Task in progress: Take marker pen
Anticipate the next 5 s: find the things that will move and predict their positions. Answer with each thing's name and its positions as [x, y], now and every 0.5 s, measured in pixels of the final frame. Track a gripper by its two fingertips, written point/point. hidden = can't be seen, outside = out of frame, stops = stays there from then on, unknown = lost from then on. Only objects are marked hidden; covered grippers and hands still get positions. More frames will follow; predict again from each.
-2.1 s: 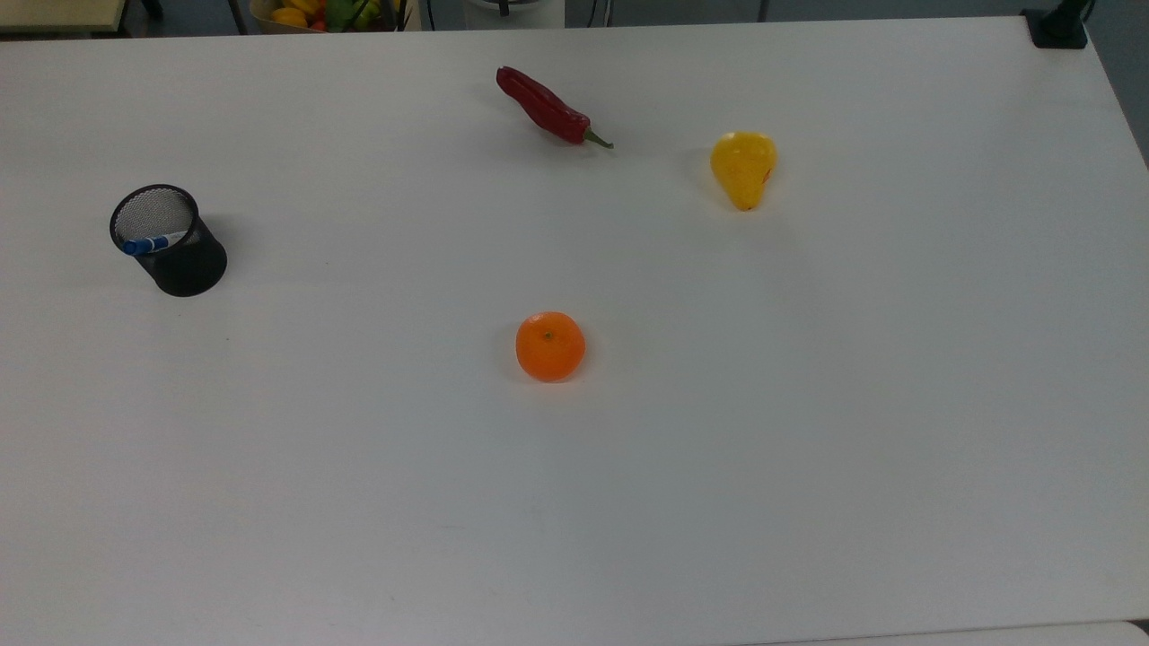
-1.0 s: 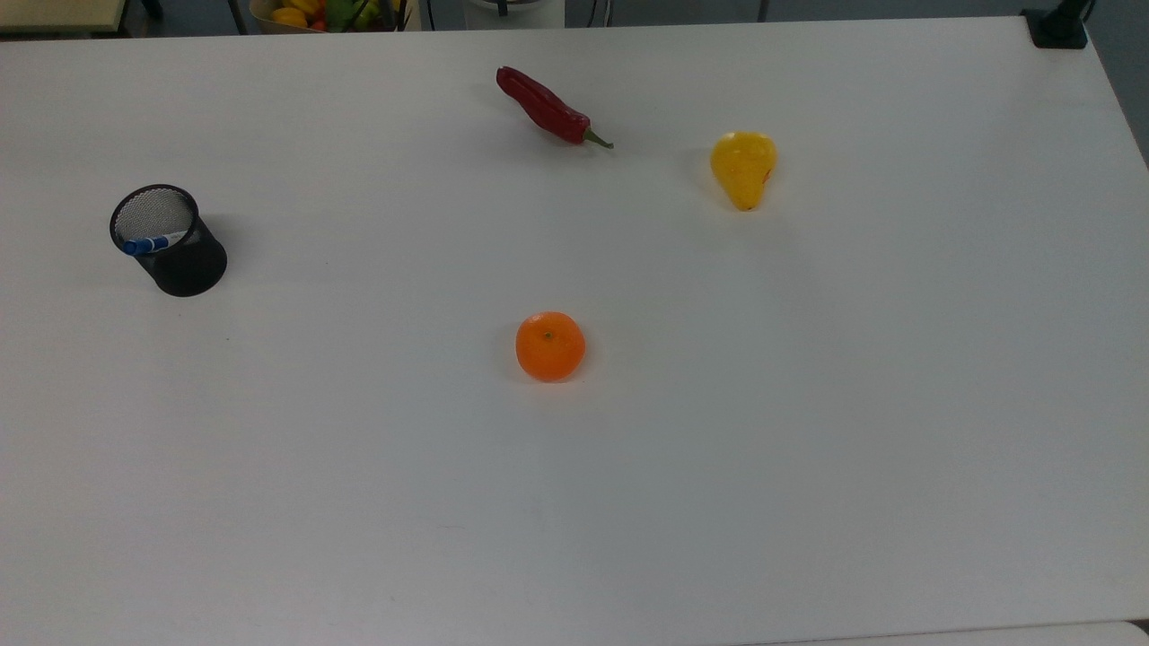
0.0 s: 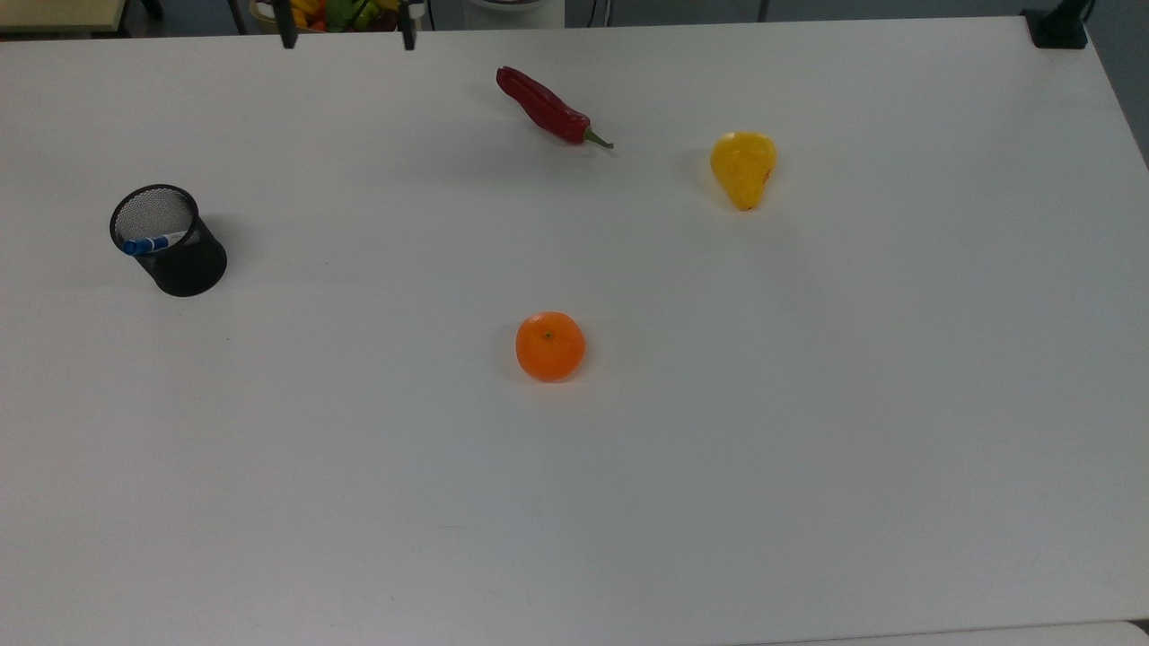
blue and white marker pen: [158, 242] [158, 242] [158, 242] [158, 242] [158, 242] [158, 242] [152, 242] [149, 240] [140, 237] [111, 196] [170, 153]
black mesh pen holder: [169, 240] [169, 240] [169, 240] [169, 240] [169, 240] [169, 240] [168, 241] [144, 244] stops
gripper: [288, 46]/[397, 49] [170, 64]/[276, 80] [93, 122]/[178, 141] [97, 185]/[164, 197] [107, 220]/[155, 229] [97, 239]/[144, 248] [110, 244]/[144, 250] [123, 248]/[140, 250] [114, 242]/[131, 245] [77, 197]/[95, 201] [116, 132]/[136, 134]

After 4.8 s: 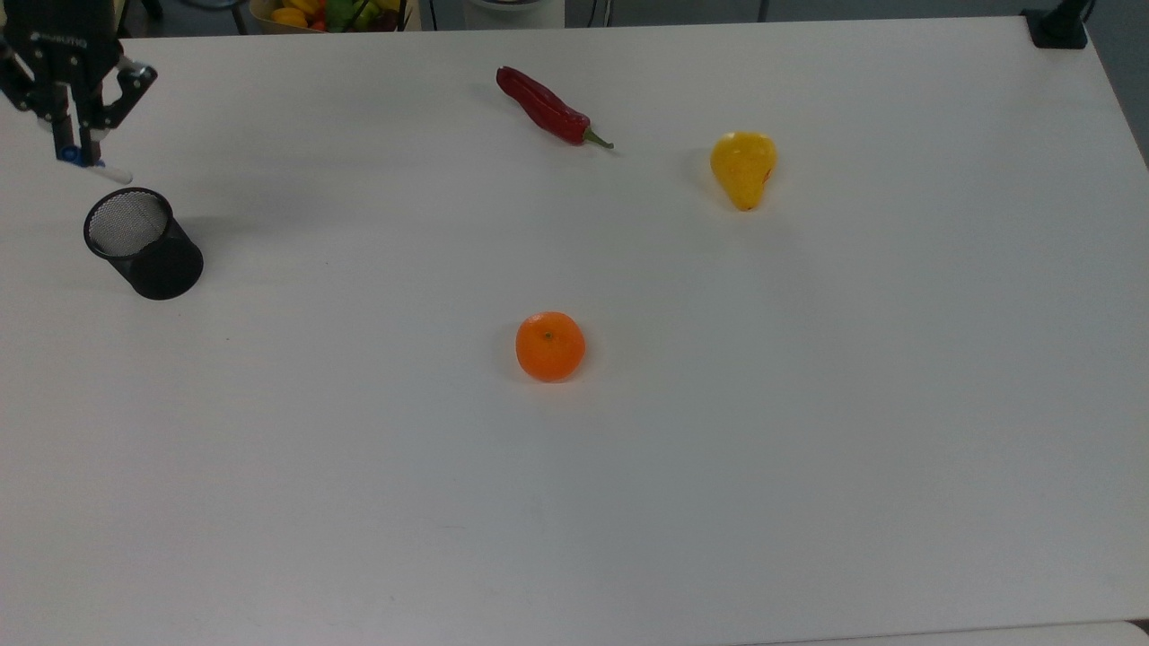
blue and white marker pen: [95, 167] [253, 137] [457, 141] [591, 166] [645, 194] [671, 216] [682, 236] [681, 249] [679, 256] stops
gripper: [69, 159]/[88, 162] [215, 122]/[235, 123] [455, 145]/[474, 144] [602, 188]/[619, 187] [656, 231]/[671, 230] [672, 253]/[687, 252] [684, 275]/[698, 274] [680, 289]/[694, 288] [675, 292]/[696, 290] [649, 291]/[722, 284] [621, 248]/[702, 244]

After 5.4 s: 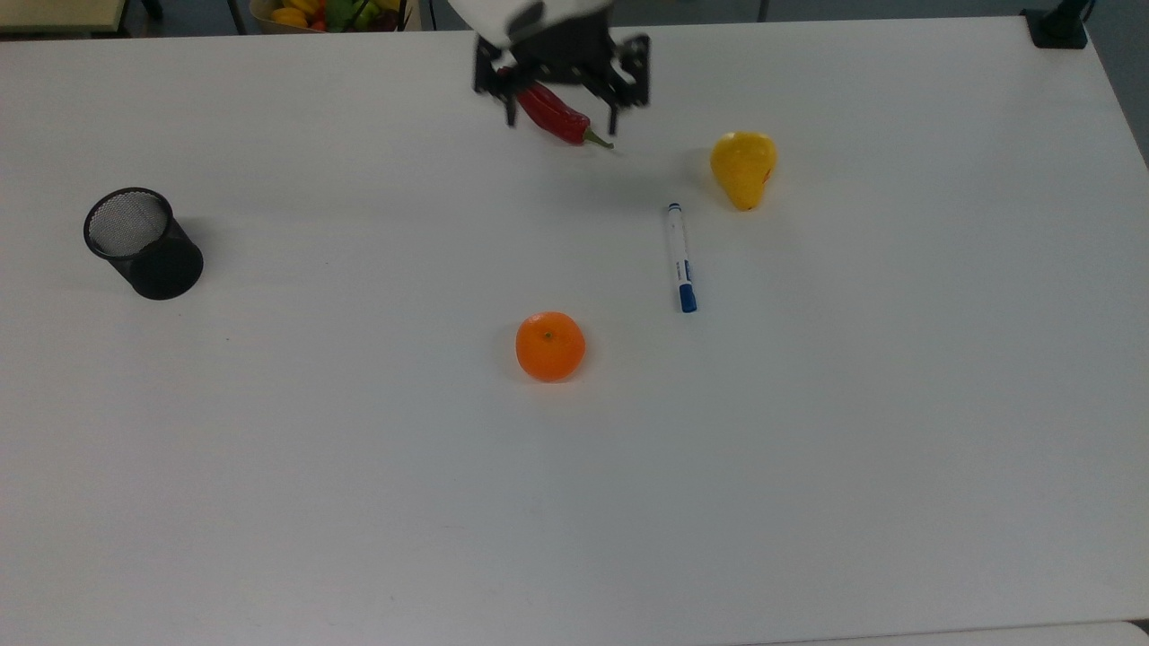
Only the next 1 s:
gripper: [522, 128]/[614, 135] [436, 11]/[532, 28] [393, 7]/[492, 11]

